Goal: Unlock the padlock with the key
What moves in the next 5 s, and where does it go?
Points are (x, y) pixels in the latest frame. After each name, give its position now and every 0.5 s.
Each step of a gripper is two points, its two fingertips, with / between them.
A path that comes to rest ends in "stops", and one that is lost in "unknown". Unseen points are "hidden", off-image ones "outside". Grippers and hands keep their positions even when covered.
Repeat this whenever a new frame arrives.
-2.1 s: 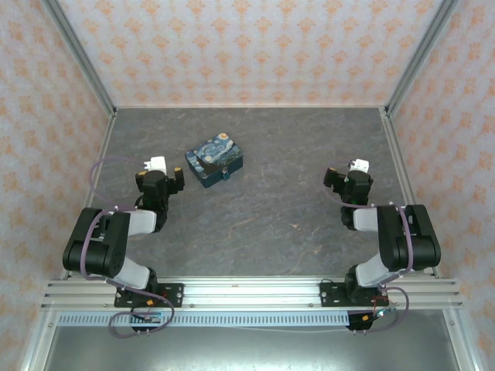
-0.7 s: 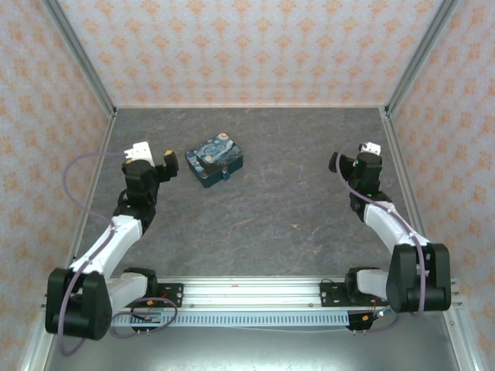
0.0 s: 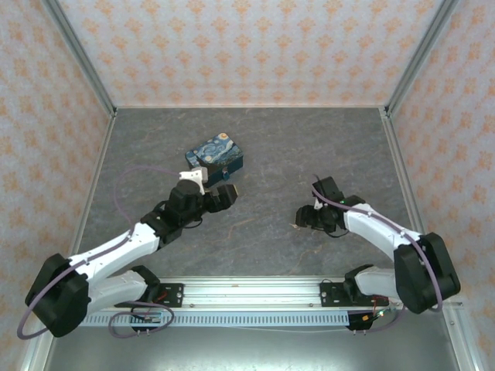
small metal key: (295, 226) (295, 226) (295, 226) (295, 226) (293, 224) (288, 216) (282, 197) (276, 170) (276, 172) (276, 173) (271, 175)
robot's left gripper: (211, 192)/(233, 188) (221, 194)/(243, 190) (220, 192)/(242, 188) (219, 193)/(242, 189) (218, 193)/(241, 189) (215, 192)/(239, 188) (224, 183)/(240, 175) (253, 165)/(263, 161) (271, 167)/(278, 164) (277, 165)/(278, 165) (269, 162)/(269, 162)
robot's right gripper: (300, 221)/(316, 224) (297, 225)/(307, 227) (298, 226)/(305, 228) (295, 226)/(301, 227) (297, 227)/(300, 228) (293, 220)/(293, 220) (282, 194)/(283, 194) (280, 174)/(280, 174) (279, 177)/(279, 177) (279, 177)/(279, 177) (278, 180)/(282, 181)

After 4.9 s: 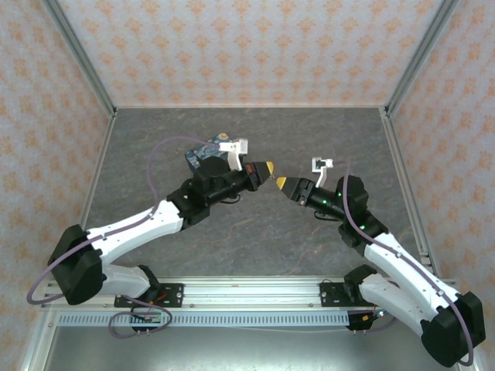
small metal key: (273, 175) (262, 170) (262, 171) (262, 170) (261, 171) (261, 171) (261, 171) (261, 171) (261, 171) (272, 178) (283, 184)
robot's left gripper: (272, 165)/(272, 165) (263, 158)/(263, 158) (265, 160)/(265, 160) (264, 159)/(264, 159) (264, 159)/(264, 159) (264, 159)/(264, 159) (264, 160)/(264, 160) (264, 159)/(264, 159) (264, 159)/(264, 159) (239, 149)/(257, 149) (215, 142)/(237, 139)
robot's right gripper: (279, 180)/(283, 181) (271, 171)/(274, 169) (265, 169)/(267, 168) (262, 169)/(264, 168) (263, 177)/(265, 175) (261, 177)/(263, 176) (260, 172)/(262, 171) (261, 172)/(262, 171) (262, 171)/(262, 171) (272, 178)/(272, 178) (291, 192)/(291, 192)

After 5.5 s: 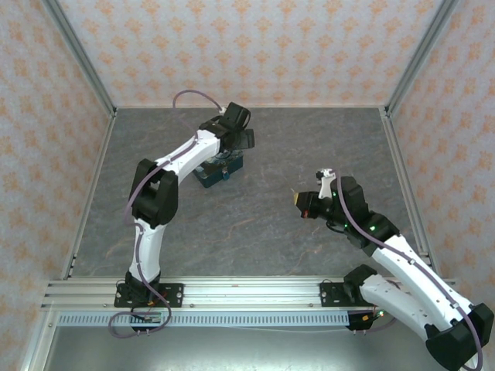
blue Starry Night tin box: (214, 160) (225, 165) (236, 171) (242, 173) (246, 174) (246, 174) (258, 178) (265, 180) stops
small blue padlock: (225, 174) (225, 180) (226, 187) hidden (231, 189) (231, 189) (244, 193) (251, 196) (251, 196) (251, 196) hidden
small metal key: (293, 191) (297, 194) (300, 196) (312, 197) (312, 197) (312, 197) (312, 198) (303, 196) (290, 190) (279, 184) (276, 182)
robot's left gripper: (226, 141)/(247, 139) (228, 150)/(247, 149) (250, 171)/(267, 174) (268, 185)/(285, 189) (262, 174)/(281, 178) (251, 176)/(269, 179) (264, 180)/(282, 184) (272, 184)/(290, 188) (238, 186)/(258, 187) (234, 192)/(250, 192) (240, 194)/(253, 196)
robot's right gripper: (297, 196)/(297, 196) (301, 199)/(301, 199) (303, 199)/(303, 199) (315, 200)/(315, 200) (315, 201)/(315, 201) (315, 201)/(315, 201) (315, 201)/(315, 201) (310, 202)/(311, 202) (294, 195)/(294, 196) (280, 185)/(280, 185) (277, 186)/(277, 186)

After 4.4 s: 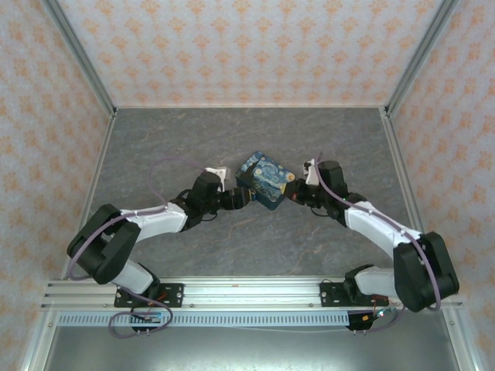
blue Starry Night tin box: (265, 180) (265, 180) (265, 180) (266, 179) (268, 178) (270, 177) (271, 177) (271, 177) (273, 180) stops
small blue padlock: (251, 196) hidden hidden hidden hidden hidden hidden hidden hidden hidden (271, 197)
small metal key: (280, 185) (277, 183) (275, 182) (275, 182) (275, 182) (275, 182) (275, 182) (275, 181) (280, 182) (284, 204) (282, 209)
robot's left gripper: (231, 194)/(248, 193) (238, 193)/(252, 195) (244, 192)/(256, 195) (249, 193)/(258, 196) (251, 193)/(258, 195) (254, 192)/(260, 194) (255, 192)/(261, 194) (257, 193)/(261, 194) (261, 197)/(265, 198) (263, 199)/(266, 198) (269, 197)/(273, 195)
robot's right gripper: (283, 189)/(283, 190) (277, 184)/(277, 184) (277, 186)/(277, 186) (277, 186)/(277, 186) (277, 185)/(277, 185) (277, 185)/(277, 185) (277, 185)/(278, 185) (278, 185)/(278, 185) (284, 182)/(284, 182) (287, 209)/(287, 209) (285, 212)/(285, 212)

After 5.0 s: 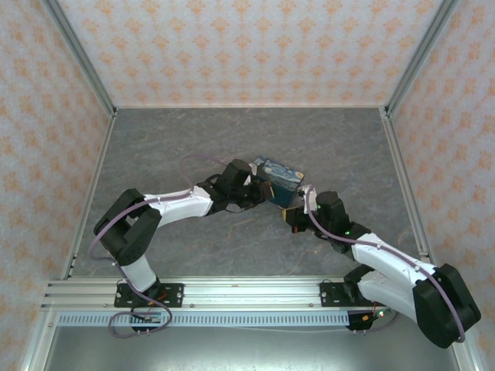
small blue padlock: (271, 197) (272, 198) (273, 199) (273, 199) (273, 199) (273, 199) (274, 198) (275, 197) (275, 197) (274, 203) (272, 207)
robot's left gripper: (269, 197)/(272, 195) (271, 198)/(274, 197) (272, 199)/(274, 198) (272, 199)/(274, 198) (272, 200)/(274, 198) (272, 199)/(274, 198) (272, 198)/(274, 197) (275, 195)/(277, 193) (274, 196)/(277, 194) (274, 204)/(278, 202) (266, 207)/(276, 201)
robot's right gripper: (285, 212)/(285, 212) (286, 210)/(287, 210) (285, 210)/(285, 210) (283, 208)/(284, 208) (282, 208)/(283, 208) (282, 207)/(282, 207) (281, 205)/(281, 205) (281, 199)/(281, 199) (280, 200)/(280, 200) (281, 209)/(281, 209) (281, 213)/(281, 213)

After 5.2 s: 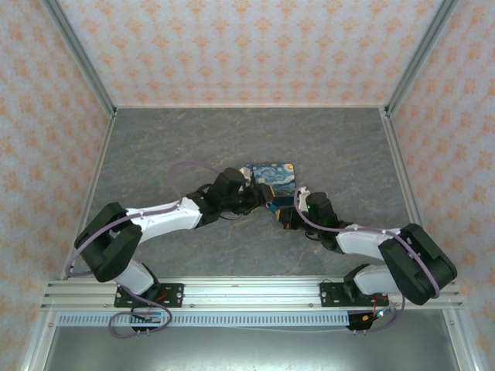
small blue padlock: (271, 207) (271, 206) (271, 206) (271, 206) (271, 206) (268, 203) (262, 201) (259, 202) stops
small metal key: (275, 211) (274, 209) (274, 209) (274, 209) (274, 209) (271, 208) (266, 206) (262, 208) (261, 207) hidden hidden
robot's left gripper: (262, 202)/(273, 195) (257, 206)/(264, 199) (265, 209)/(270, 203) (269, 207)/(273, 202) (271, 205)/(272, 203) (267, 203)/(268, 202) (258, 201)/(259, 200) stops
robot's right gripper: (278, 213)/(279, 213) (277, 211)/(277, 212) (276, 211)/(276, 211) (276, 210)/(276, 210) (276, 210)/(277, 211) (281, 200)/(291, 202) (276, 195)/(293, 185) (266, 219)/(280, 197) (267, 216)/(275, 201) (264, 213)/(269, 204) (262, 208)/(265, 203)

